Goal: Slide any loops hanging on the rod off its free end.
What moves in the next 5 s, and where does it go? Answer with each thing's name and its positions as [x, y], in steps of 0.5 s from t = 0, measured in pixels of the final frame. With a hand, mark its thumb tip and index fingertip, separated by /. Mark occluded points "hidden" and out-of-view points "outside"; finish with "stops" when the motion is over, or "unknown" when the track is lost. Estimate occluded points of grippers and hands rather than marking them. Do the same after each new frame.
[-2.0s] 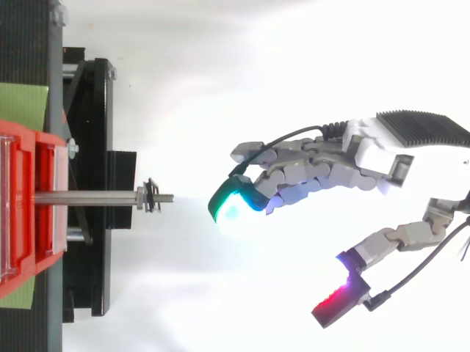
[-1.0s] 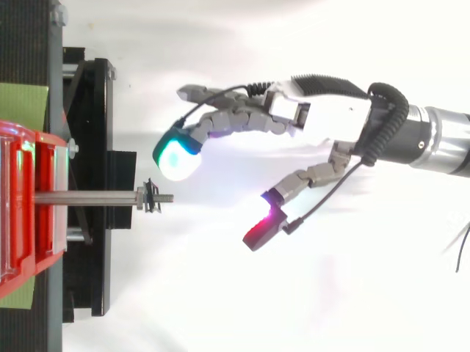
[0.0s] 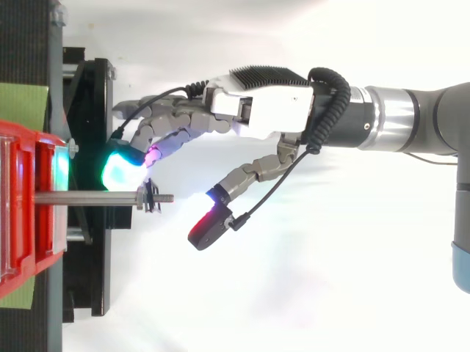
black rectangular loop: [155, 197] [155, 197] [155, 197] [155, 197] [156, 197] [158, 196] [159, 195] [160, 193] [162, 191] [163, 189] [166, 189]
black rectangular loop: [151, 196] [151, 196] [151, 196] [151, 196] [152, 196] [154, 196] [156, 194] [157, 192] [159, 191] [160, 189] [163, 189]
black rectangular loop: [148, 197] [148, 197] [148, 197] [148, 197] [149, 197] [151, 196] [153, 194] [154, 192] [156, 191] [158, 190] [160, 190]
robot hand with glowing fingertips: [185, 232]/[117, 191] [172, 221]/[105, 183] [174, 228]/[103, 184] [176, 241]/[111, 196] [178, 251]/[120, 211] [181, 257]/[129, 222] [182, 252]/[134, 220] [183, 248]/[138, 218] [184, 243]/[142, 217] [184, 240]/[145, 215] [185, 240]/[145, 215]

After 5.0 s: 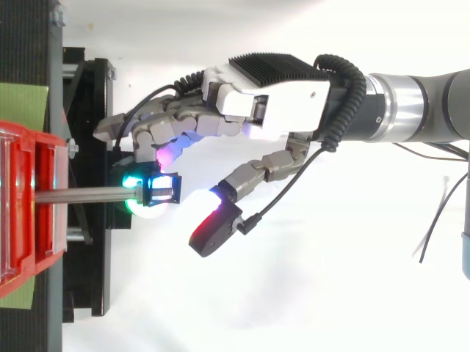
black rectangular loop: [166, 189] [168, 190] [170, 188] [171, 187] [173, 187] [173, 186] [176, 184] [177, 183] [182, 192] [204, 190] [225, 189]
black rectangular loop: [163, 189] [165, 190] [167, 188] [169, 187] [170, 187] [171, 186] [173, 184] [173, 183] [179, 192] [200, 189] [220, 186]
black rectangular loop: [160, 190] [162, 191] [164, 189] [167, 188] [168, 188] [169, 187] [170, 186] [171, 185] [177, 194] [197, 191] [215, 189]
robot hand with glowing fingertips: [185, 240]/[145, 215] [184, 237]/[152, 217] [187, 234]/[155, 219] [189, 234]/[157, 216] [190, 235]/[157, 216] [190, 229]/[158, 213] [182, 221]/[157, 208] [183, 219]/[158, 206] [189, 230]/[164, 216] [209, 229]/[183, 213] [228, 228]/[201, 211]

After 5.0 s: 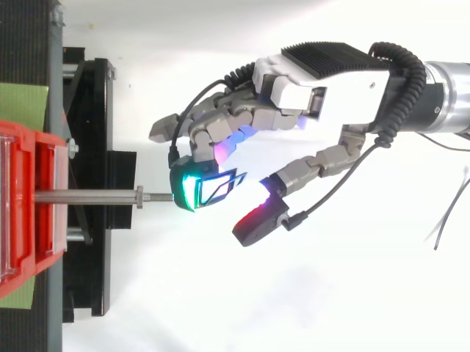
black rectangular loop: [225, 188] [234, 194] [237, 190] [232, 178] [222, 157] [227, 153] [243, 151] [257, 150] [249, 158] [247, 161] [249, 167]
black rectangular loop: [219, 186] [238, 181] [217, 155] [208, 153] stops
black rectangular loop: [216, 188] [205, 190] [198, 190] [190, 196] [175, 218] stops
robot hand with glowing fingertips: [228, 228]/[201, 211] [228, 228]/[198, 205] [226, 224]/[196, 201] [222, 213]/[196, 195] [217, 193]/[199, 181] [220, 189]/[205, 179] [234, 184]/[222, 176] [245, 180]/[236, 175] [244, 186]/[235, 187] [240, 195]/[227, 192] [240, 202]/[230, 198]

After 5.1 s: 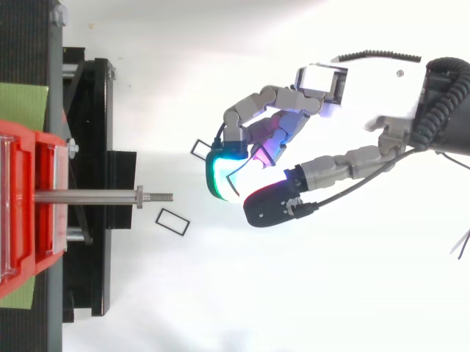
black rectangular loop: [250, 169] [254, 177] [259, 180] [267, 188] [263, 188] [256, 187] [256, 189] [259, 193] [263, 198] [267, 203] [267, 203]
robot hand with glowing fingertips: [241, 204]/[231, 199] [245, 208]/[236, 205] [247, 210]/[239, 208] [250, 216]/[240, 209] [251, 216]/[240, 214] [251, 213]/[239, 218] [251, 216]/[239, 220] [250, 221]/[237, 221] [250, 227]/[236, 221] [250, 232]/[236, 221] [250, 232]/[236, 221]

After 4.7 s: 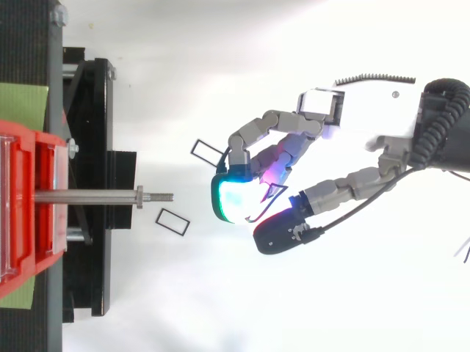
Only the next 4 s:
black rectangular loop: [267, 203] [267, 203] [267, 202] [266, 202] [258, 199] [255, 195] stops
robot hand with glowing fingertips: [250, 232]/[236, 221] [250, 232]/[236, 221] [250, 231]/[236, 221] [250, 230]/[236, 221] [248, 227]/[236, 221] [247, 223]/[236, 221] stops

